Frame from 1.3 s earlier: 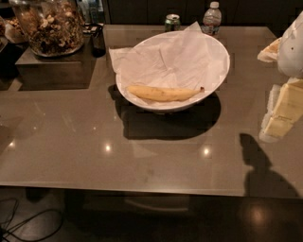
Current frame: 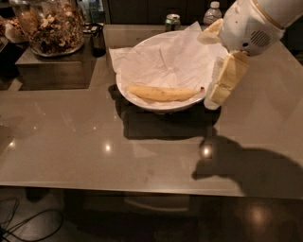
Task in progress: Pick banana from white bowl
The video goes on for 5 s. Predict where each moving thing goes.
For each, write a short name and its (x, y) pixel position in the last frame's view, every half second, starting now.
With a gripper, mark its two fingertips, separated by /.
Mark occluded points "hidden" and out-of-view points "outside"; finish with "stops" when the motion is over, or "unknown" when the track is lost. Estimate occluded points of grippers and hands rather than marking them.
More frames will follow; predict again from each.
robot gripper: (210, 105)/(200, 38) (200, 97)/(189, 33) (194, 94)/(185, 33) (188, 93)/(182, 38) (182, 91)/(177, 47) (175, 90)/(171, 55) (170, 91)/(169, 63) (167, 94)/(166, 71) (164, 99)/(163, 78) (162, 100)/(161, 84) (161, 97)/(160, 86)

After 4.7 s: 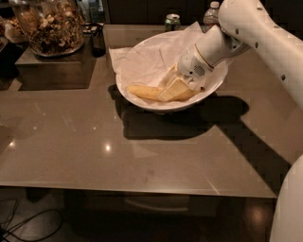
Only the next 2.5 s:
yellow banana: (164, 94) (164, 92) (165, 87) (172, 77) (179, 66) (184, 59)
robot gripper: (161, 98)/(160, 86) (162, 96)/(161, 84) (163, 92)/(162, 80) (170, 82)/(169, 67) (177, 71)/(175, 55) (181, 64)/(179, 47)

